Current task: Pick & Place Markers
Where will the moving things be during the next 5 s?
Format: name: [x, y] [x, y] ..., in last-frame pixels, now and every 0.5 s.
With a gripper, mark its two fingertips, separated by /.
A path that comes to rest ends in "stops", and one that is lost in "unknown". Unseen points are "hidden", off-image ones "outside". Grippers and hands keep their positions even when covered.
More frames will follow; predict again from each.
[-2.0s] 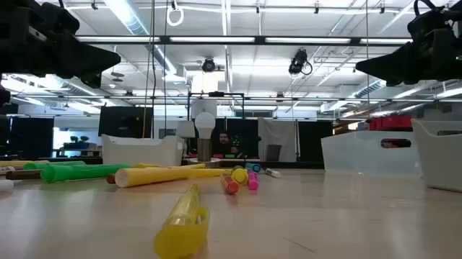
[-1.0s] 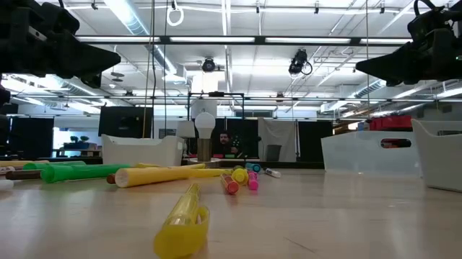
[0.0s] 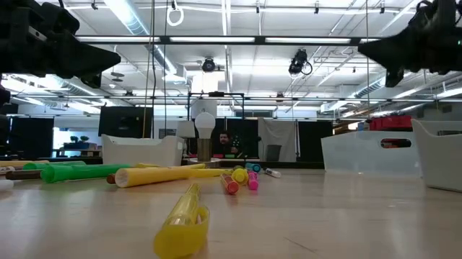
white marker with dark cap: [271, 173] [271, 173] [271, 173] [271, 173] [274, 173] [276, 172] [326, 132] [411, 35] hidden hidden hidden
blue highlighter: [253, 168] [253, 168] [253, 168] [253, 168] [253, 168] [242, 167] [228, 167] [219, 166] [223, 166] stops
robot's right gripper: [359, 45]/[358, 47] [339, 31]/[338, 34] [276, 73]/[279, 80] [258, 134]/[274, 139] [261, 174]/[276, 174] [276, 182]/[278, 182] [301, 140]/[302, 141] [450, 32]/[452, 34] outside outside outside

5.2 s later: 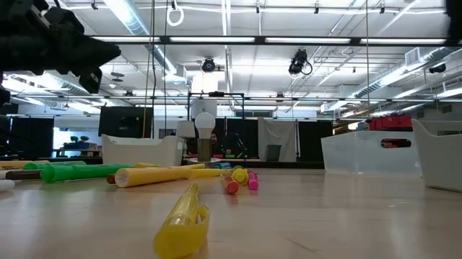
green highlighter: [85, 172] [85, 172] [85, 172] [85, 172] [88, 172] [102, 159] [127, 127] [146, 108] [144, 140] hidden hidden
robot's left gripper: [119, 51]/[117, 47] [129, 46]/[128, 42] [134, 66]/[134, 64] [92, 147]/[99, 141] [89, 180]/[97, 180] [118, 158]/[122, 157] [125, 75]/[124, 77] [142, 113]/[141, 114] [145, 143]/[144, 144] [144, 160]/[143, 161] [144, 153]/[142, 156]
robot's right gripper: [442, 39]/[442, 42] [286, 14]/[287, 15] [262, 82]/[269, 89] [260, 89]/[269, 97] [259, 87]/[268, 95] [259, 87]/[267, 95] [258, 85]/[266, 94] stops

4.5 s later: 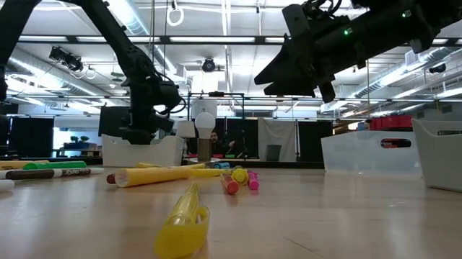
slim yellow highlighter: [211, 173] [211, 173] [211, 173] [211, 173] [211, 173] [209, 173] [221, 171] [260, 119] [299, 132] [338, 145] [362, 160]
robot's left gripper: [144, 160]/[143, 161] [144, 153]/[142, 156] [149, 103]/[153, 102] [184, 86]/[185, 79] [185, 78]/[185, 73] [185, 79]/[185, 74] [185, 79]/[185, 74] [184, 80]/[185, 75] stops
robot's right gripper: [255, 81]/[264, 91] [256, 83]/[264, 92] [250, 85]/[256, 92] [238, 121]/[238, 126] [222, 166]/[218, 164] [230, 176]/[227, 174] [236, 172]/[236, 172] [272, 117]/[272, 117] [373, 94]/[375, 94] [360, 137]/[362, 137] [363, 161]/[365, 161]

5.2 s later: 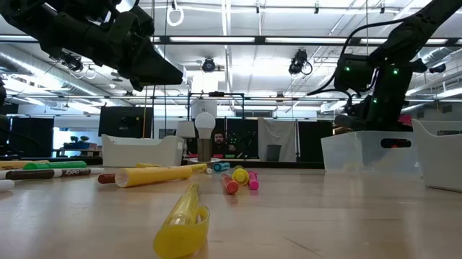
green highlighter: [55, 166] [55, 166] [55, 166] [55, 166] [55, 166] [55, 166] [55, 166] [55, 166] [55, 166] [55, 166] [64, 166]
robot's left gripper: [182, 81]/[182, 76] [182, 81]/[182, 76] [185, 75]/[185, 69] [191, 51]/[190, 43] [191, 10]/outside [185, 9]/[186, 1] [145, 28]/[144, 18] [100, 91]/[107, 81] [67, 141]/[82, 137] [61, 161]/[76, 162] [71, 171]/[86, 173]
robot's right gripper: [366, 165]/[368, 166] [357, 160]/[366, 161] [323, 103]/[330, 112] [294, 15]/[289, 30] [267, 68]/[263, 79] [263, 73]/[260, 85] [262, 71]/[259, 83] [262, 70]/[259, 83] [262, 70]/[259, 82] [261, 66]/[258, 79] [261, 66]/[258, 79]

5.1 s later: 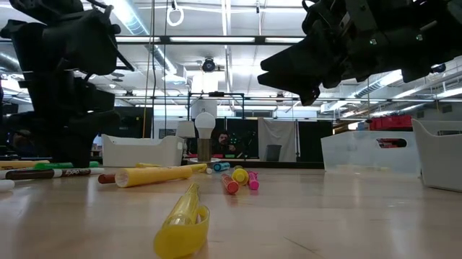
green highlighter: [66, 166] [83, 146] [99, 126] [116, 113] [134, 129] [140, 145] hidden hidden hidden hidden hidden
brown-capped Expo marker: [55, 173] [55, 173] [55, 173] [55, 173] [55, 173] [55, 173] [55, 173] [58, 173] [71, 173] [85, 173] [107, 174]
white dry-erase marker: [10, 173] [9, 172] [8, 172] [8, 172] [10, 172] [15, 172] [26, 172] [40, 172] [53, 173] [66, 173] [84, 174]
robot's left gripper: [74, 170]/[87, 173] [82, 169]/[87, 170] [81, 140]/[86, 143] [130, 113]/[132, 116] [150, 126]/[150, 127] [151, 153]/[150, 155] [154, 157]/[152, 159] [155, 157]/[154, 159] [156, 156]/[153, 160] [162, 133]/[161, 136] [163, 95]/[166, 95]

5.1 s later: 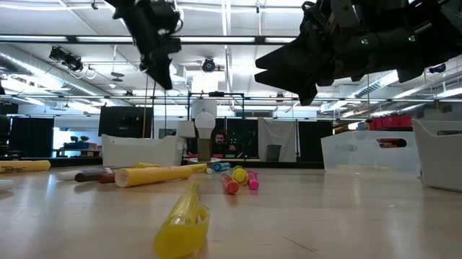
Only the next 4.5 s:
pink highlighter: [253, 181] [253, 181] [253, 181] [253, 181] [253, 181] [252, 181] [252, 181] [261, 180] [268, 180] [268, 180]
brown-capped Expo marker: [112, 174] [132, 175] [137, 175] stops
white dry-erase marker: [88, 174] [102, 175] [114, 176] stops
red-capped marker: [143, 176] [148, 176] [154, 176] stops
orange-red highlighter: [229, 184] [229, 184] [229, 184] [229, 184] [229, 184] [220, 184] [205, 185] [200, 183] [206, 185] [205, 185]
yellow highlighter: [240, 176] [240, 176] [240, 176] [240, 176] [240, 176] [236, 176] [229, 176] [235, 176] stops
translucent yellow highlighter: [183, 223] [183, 223] [183, 223] [183, 223] [183, 223] [185, 223] [187, 223] [196, 222] stops
robot's left gripper: [168, 88]/[171, 87] [190, 72]/[190, 69] [182, 79]/[183, 78] [180, 84]/[180, 83] stops
robot's right gripper: [256, 64]/[255, 77] [256, 64]/[255, 77] [238, 66]/[242, 81] [248, 104]/[262, 117] [249, 149]/[265, 159] [242, 170]/[260, 179] [245, 174]/[262, 181] [248, 176]/[261, 181] stops

